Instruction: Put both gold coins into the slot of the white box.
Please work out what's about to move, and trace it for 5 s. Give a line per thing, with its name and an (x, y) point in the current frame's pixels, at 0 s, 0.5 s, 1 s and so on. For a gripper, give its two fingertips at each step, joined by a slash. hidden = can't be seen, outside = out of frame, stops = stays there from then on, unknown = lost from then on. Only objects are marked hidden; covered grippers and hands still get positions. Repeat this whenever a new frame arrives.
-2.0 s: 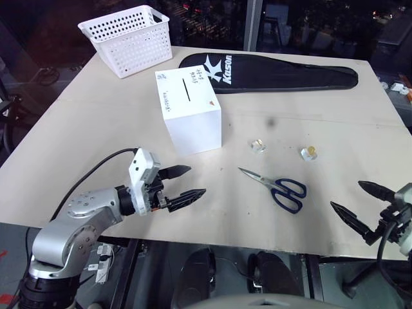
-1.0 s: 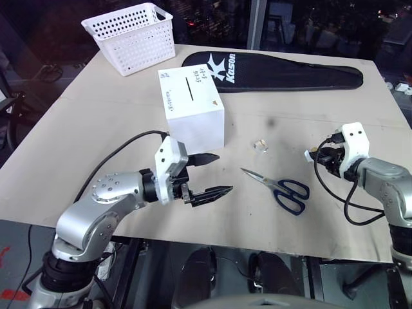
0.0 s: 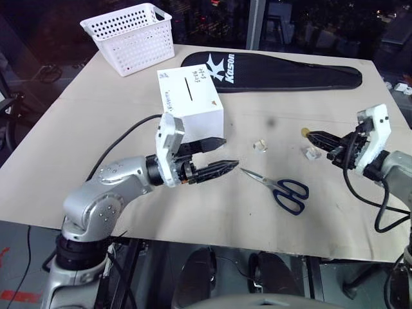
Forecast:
gold coin: (306, 133) (264, 144) (256, 149) (257, 150) (237, 104) hidden hidden hidden hidden hidden hidden
left gripper: (227, 140)/(239, 162) (249, 139)/(254, 154) (253, 145)/(256, 153) (255, 149)/(256, 151) (234, 104)/(236, 107) (182, 67)/(185, 68) (186, 75)/(188, 75) (189, 81)/(191, 81) (188, 84)/(191, 84) (186, 80)/(202, 81) (201, 89)/(215, 100)
right gripper: (306, 135)/(308, 133) (267, 146)/(269, 142) (258, 152)/(260, 147) (257, 153)/(260, 149) (268, 152)/(282, 131) (276, 130)/(293, 106) (297, 128)/(315, 100) (313, 127)/(333, 95) (319, 126)/(338, 91) (311, 130)/(330, 97) (276, 142)/(294, 121)

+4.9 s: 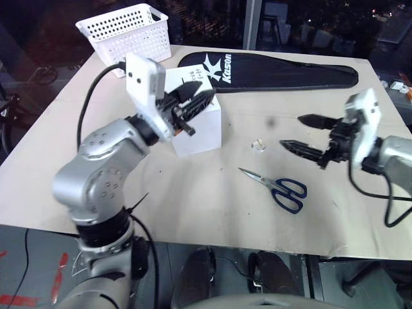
gold coin: (260, 143) (260, 143) (260, 143) (260, 143) (260, 142) (254, 139) (246, 142) (240, 145) (239, 144) (239, 131) (193, 65)
left gripper: (202, 82)/(216, 91) (198, 118)/(215, 139) (197, 133)/(216, 158) (198, 135)/(216, 160) (199, 134)/(217, 158) (212, 128)/(225, 143) (228, 130)/(233, 137) (235, 139)/(237, 144) (236, 143)/(238, 147) (235, 132)/(237, 134) (191, 66)/(194, 68)
right gripper: (279, 142)/(297, 118) (265, 145)/(279, 133) (258, 145)/(268, 140) (258, 145)/(265, 141) (259, 144)/(263, 141) (254, 142)/(257, 139) (246, 145)/(249, 141) (240, 148)/(243, 143) (239, 148)/(242, 143) (244, 153)/(249, 136) (287, 135)/(303, 104)

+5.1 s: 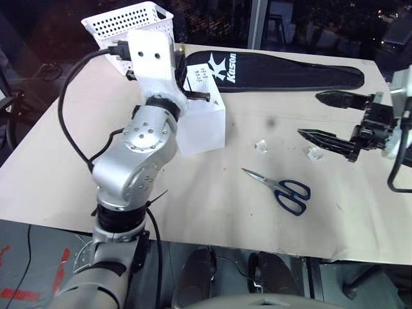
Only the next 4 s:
left gripper: (180, 51)/(183, 52) (187, 75)/(189, 75) (188, 80)/(191, 80) (190, 85)/(192, 85) (189, 87)/(192, 87) (189, 86)/(191, 86) (186, 74)/(203, 75) (194, 81)/(213, 88) (200, 144)/(213, 158)
right gripper: (297, 131)/(315, 96) (313, 126)/(331, 88) (323, 123)/(342, 84) (332, 120)/(352, 81) (341, 102)/(359, 65) (343, 100)/(357, 63) (342, 101)/(356, 65) (342, 114)/(359, 80) (345, 145)/(367, 116)

